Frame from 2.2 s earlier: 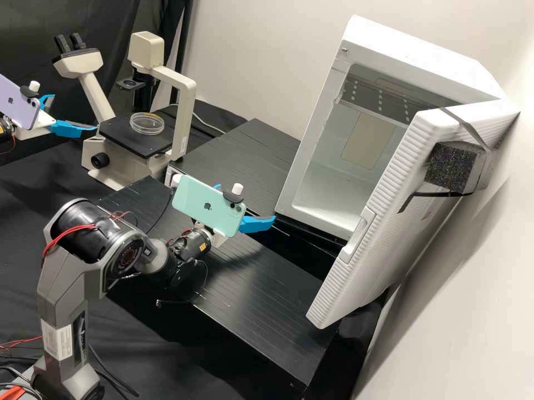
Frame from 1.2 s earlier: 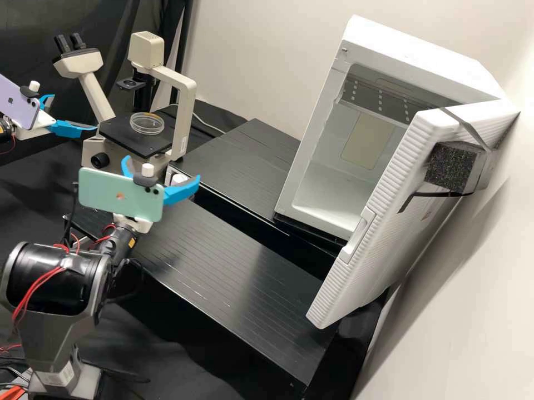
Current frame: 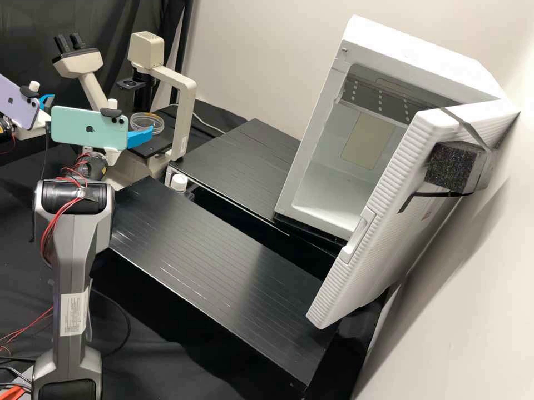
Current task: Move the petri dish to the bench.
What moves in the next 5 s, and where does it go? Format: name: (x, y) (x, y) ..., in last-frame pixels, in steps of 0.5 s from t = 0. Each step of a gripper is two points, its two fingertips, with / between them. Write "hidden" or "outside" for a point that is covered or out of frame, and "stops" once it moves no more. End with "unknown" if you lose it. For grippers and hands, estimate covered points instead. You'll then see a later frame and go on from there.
clear petri dish: (147, 124) (147, 124) (147, 124) (147, 124) (147, 124) (147, 124) (147, 124) (144, 123) (141, 121) (137, 120) (134, 118)
robot's right gripper: (154, 131)/(81, 116) (167, 130)/(100, 111) (166, 133)/(103, 117) (167, 129)/(105, 112) (165, 134)/(105, 120) (166, 142)/(107, 126) (166, 143)/(108, 127) (155, 142)/(117, 131) (151, 141)/(113, 130) (147, 140)/(108, 130) (145, 140)/(106, 130)

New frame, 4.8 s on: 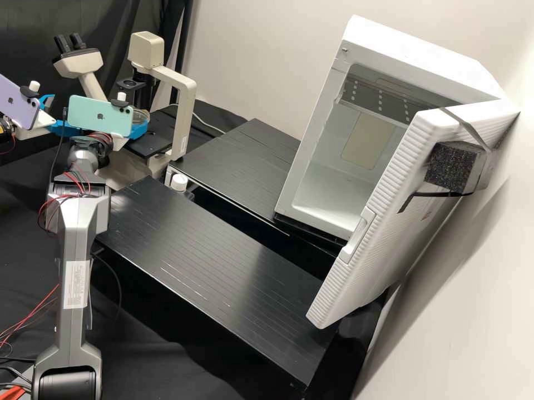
clear petri dish: (133, 118) (134, 118) (141, 123) stops
robot's right gripper: (145, 140)/(106, 130) (146, 140)/(106, 131) (155, 143)/(115, 135) (157, 145)/(117, 138) (161, 146)/(99, 140) (163, 146)/(102, 140) (156, 142)/(92, 132) (156, 140)/(91, 128) (159, 142)/(97, 130) (159, 142)/(97, 130) (150, 141)/(111, 132)

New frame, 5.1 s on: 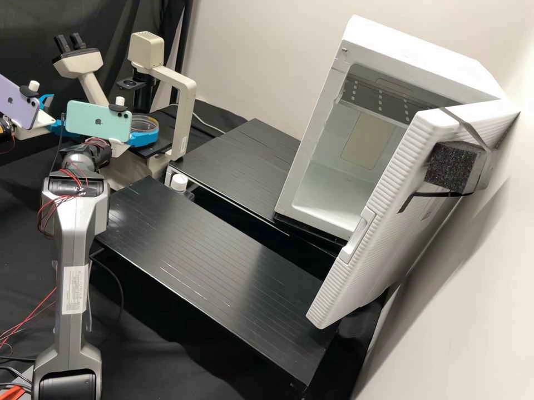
robot's right gripper: (150, 142)/(110, 132) (150, 142)/(110, 133) (151, 142)/(111, 133) (152, 141)/(112, 133) (151, 142)/(111, 134) (162, 147)/(99, 135) (161, 144)/(97, 133) (156, 126)/(84, 116) (155, 120)/(82, 107) (154, 125)/(86, 114) (162, 133)/(98, 118)

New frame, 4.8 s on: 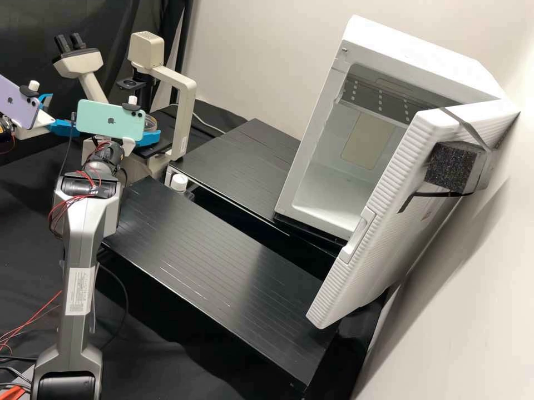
clear petri dish: (140, 124) (140, 124) (140, 124) (140, 124) (140, 124) (140, 124) (139, 123) (136, 122) (136, 122) (141, 128) (139, 138)
robot's right gripper: (161, 133)/(96, 117) (165, 135)/(101, 121) (166, 141)/(105, 128) (167, 144)/(107, 130) (165, 147)/(106, 130) (156, 143)/(117, 132) (152, 143)/(113, 133) (149, 141)/(110, 132) (149, 141)/(110, 131) (156, 142)/(116, 132) (157, 139)/(114, 131)

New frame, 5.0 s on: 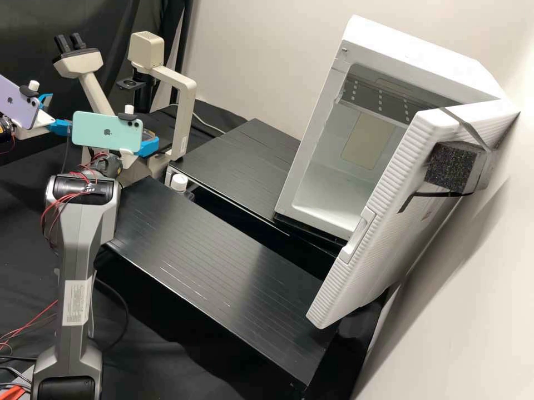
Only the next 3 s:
clear petri dish: (139, 138) (152, 161) (177, 199) (205, 240) (208, 249) stops
robot's right gripper: (157, 139)/(114, 131) (167, 160)/(121, 147) (193, 207)/(146, 188) (227, 250)/(186, 221) (225, 260)/(186, 231) (230, 271)/(169, 226) (232, 258)/(167, 211)

